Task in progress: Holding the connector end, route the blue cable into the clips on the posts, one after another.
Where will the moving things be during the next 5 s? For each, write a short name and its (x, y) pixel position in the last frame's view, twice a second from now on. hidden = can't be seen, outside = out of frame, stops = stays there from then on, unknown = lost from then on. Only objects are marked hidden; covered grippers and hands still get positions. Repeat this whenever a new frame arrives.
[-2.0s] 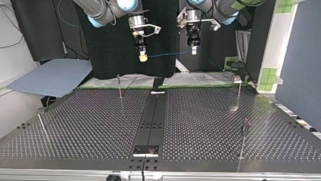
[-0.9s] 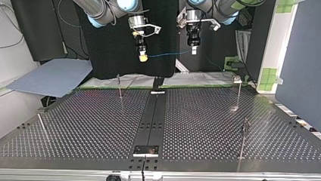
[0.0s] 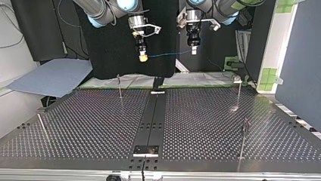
blue cable: (184, 53) (184, 52) (184, 50) (185, 49) (185, 49) (184, 51) (183, 53) (186, 59) (189, 69) (195, 73) (202, 80)
robot's left gripper: (193, 52) (193, 52) (193, 51) (193, 50) (193, 50) (193, 50) (196, 52) (206, 57) (214, 69) (222, 73) (229, 82)
robot's right gripper: (144, 57) (144, 57) (145, 55) (146, 52) (146, 52) (146, 52) (143, 63) (144, 67) (148, 75) (155, 79) (166, 86)

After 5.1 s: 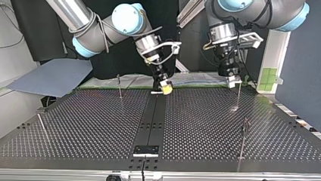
blue cable: (204, 82) (213, 92) (219, 99) (226, 107) (228, 108) (229, 114) (229, 116) (229, 121) (228, 126) stops
robot's left gripper: (231, 84) (241, 94) (253, 107) (262, 114) (263, 118) (263, 123) (264, 128) (264, 133) (266, 140) (268, 141) (265, 146)
robot's right gripper: (167, 88) (173, 102) (178, 115) (190, 114) (192, 114) (194, 119) (193, 121) (190, 125) (186, 132) (181, 133) (182, 136)

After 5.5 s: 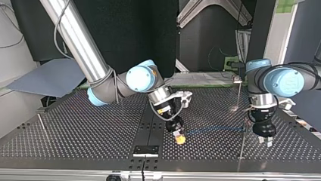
robot's left gripper: (265, 142) (263, 136) (261, 130) (252, 116) (256, 112) (252, 110) (246, 108) (244, 109) (248, 109) (250, 109) (251, 109)
robot's right gripper: (182, 136) (180, 137) (179, 139) (178, 139) (177, 139) stops

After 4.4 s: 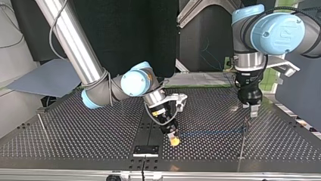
robot's left gripper: (249, 109) (251, 109) (252, 109) (234, 111) (224, 121) (223, 127) (222, 135) (226, 137) stops

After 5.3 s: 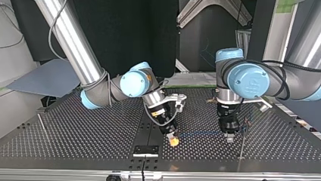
blue cable: (235, 131) (235, 131) (234, 130) (233, 129) (231, 125) (230, 122) (230, 121) (230, 121) (230, 121) (229, 119) (226, 117)
robot's left gripper: (228, 137) (229, 137) (228, 137) (221, 132) (211, 126) (203, 119) (199, 113) (190, 102) (187, 96) (178, 87) (173, 80)
robot's right gripper: (175, 138) (175, 138) (175, 138) (173, 135) (169, 126) (165, 116) (160, 108) (158, 99) (154, 92) (147, 85) (142, 78)

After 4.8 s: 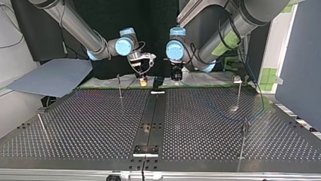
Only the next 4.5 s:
blue cable: (228, 118) (224, 115) (220, 113) (218, 113) (213, 111) (208, 108) (202, 106) (197, 101) (193, 94) (191, 94)
robot's left gripper: (176, 83) (168, 77) (163, 69) (158, 65) (152, 61) (146, 59) (138, 60) (138, 60) (138, 57) (135, 58)
robot's right gripper: (144, 81) (140, 71) (137, 67) (132, 64) (126, 61) (116, 62) (108, 59) (105, 61) (102, 64) (101, 69)

